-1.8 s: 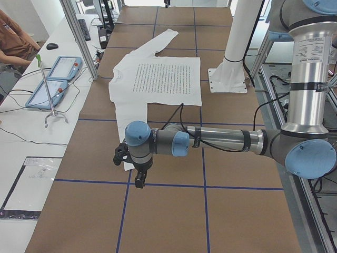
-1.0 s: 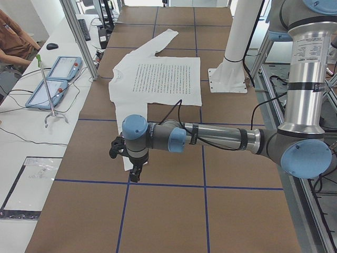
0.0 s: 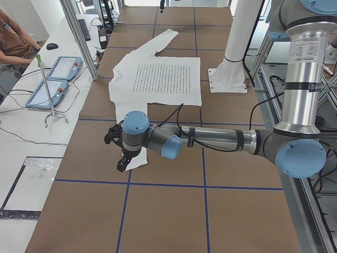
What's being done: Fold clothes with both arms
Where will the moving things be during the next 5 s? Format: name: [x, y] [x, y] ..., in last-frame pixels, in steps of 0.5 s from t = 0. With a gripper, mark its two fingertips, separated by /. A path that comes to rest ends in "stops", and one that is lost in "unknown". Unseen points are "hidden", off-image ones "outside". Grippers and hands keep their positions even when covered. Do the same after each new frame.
robot's left gripper: [124, 169]/[135, 153] [125, 171]/[136, 155] [125, 170]/[136, 155] [125, 170]/[136, 155] [125, 171]/[136, 156] [125, 176]/[136, 160] [125, 180]/[136, 164] stops
robot's right gripper: [163, 14]/[164, 10] [165, 23]/[165, 19] [168, 30]/[169, 26] [170, 32]/[170, 28] [169, 33]/[169, 30] [169, 33]/[169, 31] [168, 32]/[168, 31] [166, 26]/[166, 26] [154, 26]/[154, 26] [137, 31]/[137, 31] [135, 48]/[135, 48]

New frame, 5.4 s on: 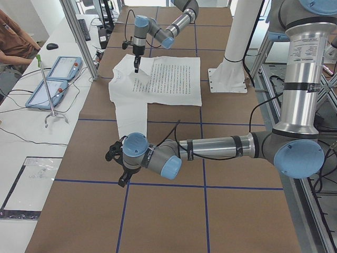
robot's left gripper: [125, 182]/[136, 166] [125, 182]/[136, 166] [124, 180]/[134, 164] [129, 165]/[134, 149] [135, 160]/[138, 146] [131, 169]/[134, 155] [130, 174]/[134, 160] [130, 175]/[134, 161] stops
robot's right gripper: [138, 70]/[138, 70] [132, 80]/[133, 79] [130, 80]/[131, 76] [132, 62]/[136, 56] [141, 37]/[142, 31] [147, 25]/[146, 19] [150, 24]/[150, 18] stops

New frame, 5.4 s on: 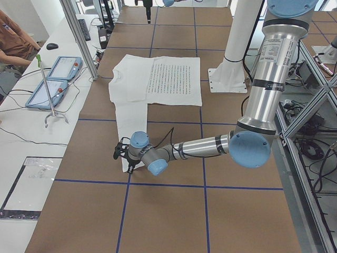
white printed long-sleeve shirt: [148, 93] [149, 92] [149, 91] [150, 89] [151, 86] [153, 82] [154, 79] stops
robot's left gripper: [130, 172]/[133, 163] [131, 165]/[132, 163] [133, 151]/[133, 151] [131, 125]/[131, 125] [133, 88]/[133, 88] [140, 52]/[140, 52] [150, 43]/[150, 43] [150, 47]/[150, 46] [156, 51]/[156, 50] [161, 55]/[159, 45] [161, 57]/[160, 46]
robot's right gripper: [150, 24]/[150, 18] [150, 24]/[150, 18] [151, 24]/[150, 18] [153, 25]/[153, 19] [157, 25]/[156, 19] [157, 25]/[157, 19] [157, 25]/[157, 19] [157, 25]/[157, 19] [157, 25]/[157, 20] [157, 25]/[157, 20] [159, 30]/[160, 25]

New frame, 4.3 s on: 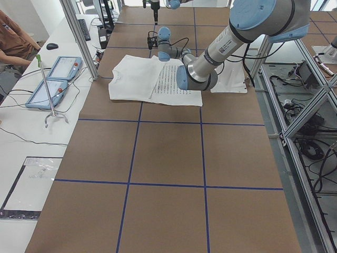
robot's left gripper: [160, 53]/[159, 47] [161, 55]/[159, 44] [164, 66]/[164, 55] [171, 83]/[173, 72] [176, 96]/[178, 85] stops
robot's right gripper: [157, 25]/[157, 20] [158, 26]/[158, 21] [165, 35]/[166, 31] [180, 46]/[181, 41] [192, 56]/[193, 50] [196, 58]/[196, 52] [196, 60]/[196, 54] [196, 61]/[196, 55] [197, 61]/[197, 56] [197, 59]/[197, 58] [198, 58]/[198, 58]

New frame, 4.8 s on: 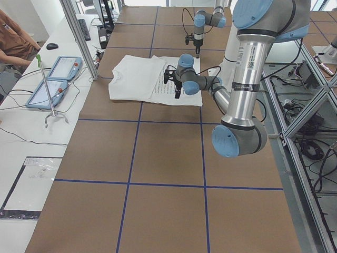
robot's left gripper: [176, 98]/[177, 87] [176, 99]/[177, 87] [186, 105]/[185, 94] [199, 107]/[198, 97] [200, 108]/[198, 99] [198, 109]/[196, 101] [198, 108]/[196, 100] [198, 109]/[196, 101] [197, 107]/[196, 100] stops

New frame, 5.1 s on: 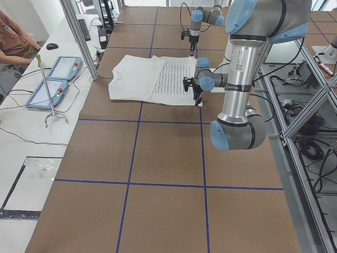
white printed long-sleeve shirt: [155, 81] [155, 81] [155, 81] [155, 81] [155, 80] [155, 80] [154, 79] [154, 78] [152, 77] [154, 76] [158, 73]
robot's left gripper: [196, 105]/[195, 99] [197, 108]/[196, 102] [198, 107]/[196, 102] [198, 107]/[196, 102] [198, 106]/[197, 104] [198, 103]/[198, 102] [199, 95]/[199, 95] [199, 90]/[199, 90] [196, 86]/[196, 86] [196, 77]/[196, 77] [203, 74]/[203, 74]
robot's right gripper: [192, 56]/[192, 56] [192, 56]/[192, 56] [192, 56]/[192, 56] [192, 56]/[192, 56] [191, 56]/[191, 56] [191, 56]/[191, 56] [191, 55]/[191, 55] [189, 49]/[189, 49] [186, 45]/[186, 45] [188, 43]/[188, 43] [197, 35]/[197, 35]

